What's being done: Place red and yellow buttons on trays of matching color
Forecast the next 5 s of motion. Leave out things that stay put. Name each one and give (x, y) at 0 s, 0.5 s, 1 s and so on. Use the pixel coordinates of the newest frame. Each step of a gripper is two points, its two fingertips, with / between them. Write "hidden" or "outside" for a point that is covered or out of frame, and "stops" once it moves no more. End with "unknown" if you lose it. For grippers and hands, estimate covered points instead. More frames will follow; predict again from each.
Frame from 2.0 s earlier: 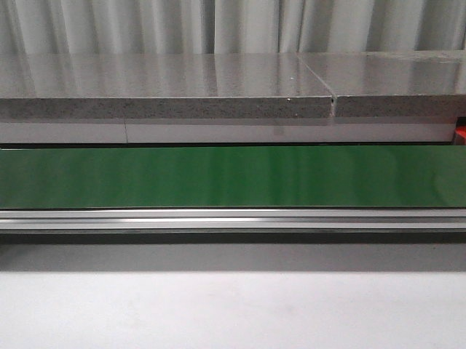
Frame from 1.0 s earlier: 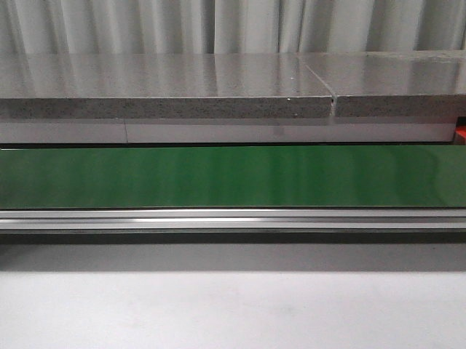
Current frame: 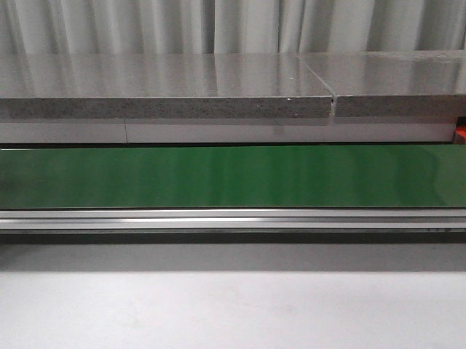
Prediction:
red mushroom push button: hidden hidden hidden (4, 154) (20, 151) (43, 151) (68, 151) (94, 151) (120, 150) (146, 150) (172, 150)

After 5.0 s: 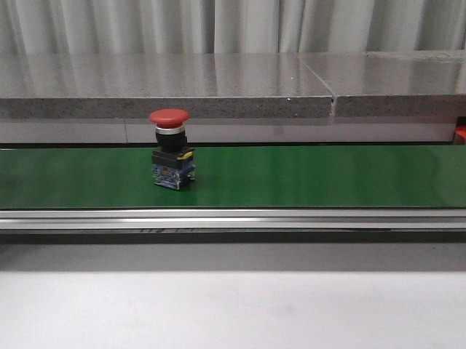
red mushroom push button: (172, 150) (198, 150) (225, 150) (251, 149) (278, 149) (305, 149) (333, 149) (360, 148) (387, 148) (414, 148) (440, 148)
yellow mushroom push button: hidden hidden hidden hidden (0, 151) (12, 148) (34, 148) (59, 148) (84, 147) (109, 147) (133, 147)
robot's left gripper: outside outside outside outside/(8, 49) outside outside outside outside stops

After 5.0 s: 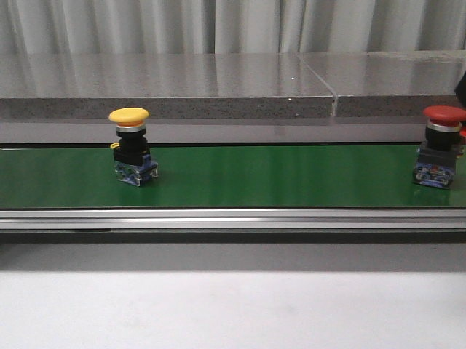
red mushroom push button: (440, 148) (464, 148) hidden hidden hidden hidden hidden hidden hidden hidden hidden
yellow mushroom push button: (133, 147) (159, 146) (184, 146) (210, 146) (236, 146) (263, 145) (291, 145) (316, 145) (344, 145) (371, 145) (399, 132)
robot's right gripper: outside (438, 136)/outside outside outside outside outside outside outside outside (399, 118)/(442, 116) (377, 138)/(414, 135)

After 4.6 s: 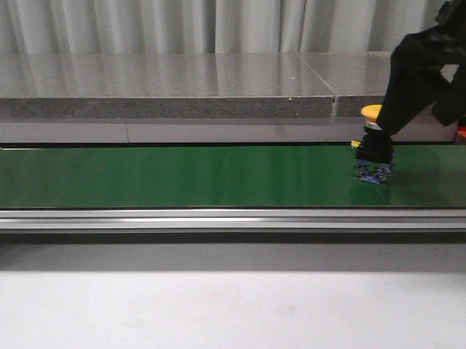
yellow mushroom push button: (376, 145) (404, 129) (433, 113) hidden hidden hidden hidden hidden hidden hidden hidden
robot's right gripper: (391, 123)/(434, 120) (380, 140)/(411, 137) (393, 125)/(417, 124) outside outside outside outside outside outside outside outside

